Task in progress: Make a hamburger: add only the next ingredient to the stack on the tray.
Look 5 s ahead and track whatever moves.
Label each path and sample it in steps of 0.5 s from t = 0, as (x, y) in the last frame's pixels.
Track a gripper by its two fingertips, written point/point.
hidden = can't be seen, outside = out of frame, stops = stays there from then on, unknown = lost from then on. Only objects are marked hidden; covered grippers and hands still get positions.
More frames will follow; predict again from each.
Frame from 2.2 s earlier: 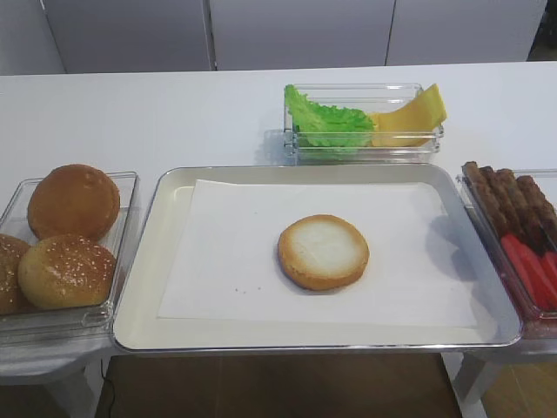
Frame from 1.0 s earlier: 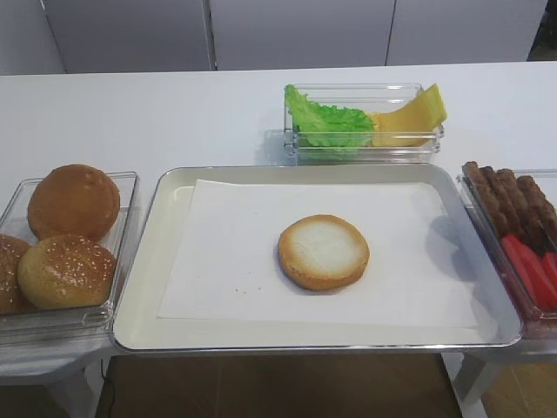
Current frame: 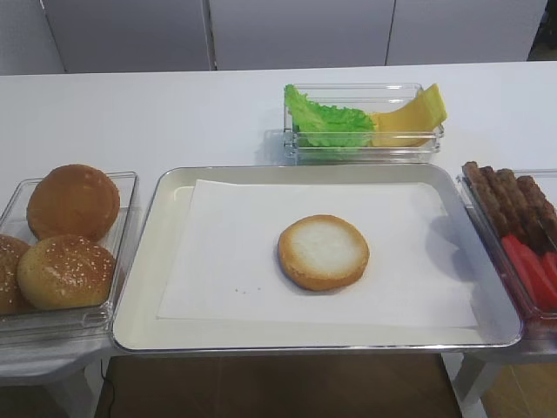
green lettuce leaf: (326, 121) (326, 121) (326, 121) (326, 121) (326, 121) (326, 122) (324, 119) (320, 114) (316, 110) (332, 89) (368, 140)
robot's right gripper: outside outside (482, 37)/(520, 41) (321, 50)/(353, 52) (277, 72)/(308, 72) (277, 102)/(308, 98) (286, 106)/(301, 104) (293, 105)/(294, 105) (297, 85)/(298, 85) (328, 45)/(328, 45) (375, 96)/(375, 96)

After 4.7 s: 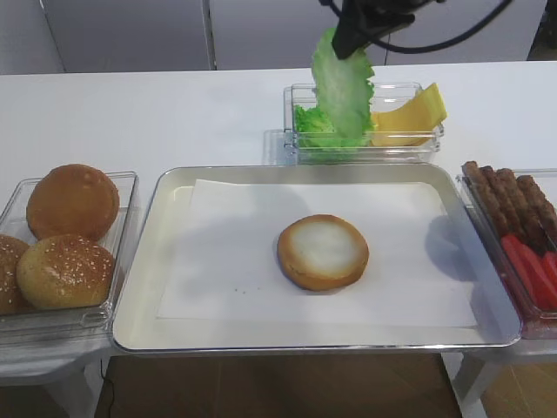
green lettuce leaf: (343, 86) (382, 170) (366, 192) (355, 203) (344, 213) (341, 224) (329, 242) stops
robot's right gripper: (343, 49)/(344, 49) (381, 133)/(382, 133) (365, 163)/(365, 163) (345, 177)/(345, 177) (331, 197)/(332, 197) (317, 205)/(318, 205) (312, 211)/(323, 211) (307, 207)/(345, 207) (437, 154)/(482, 147) outside outside

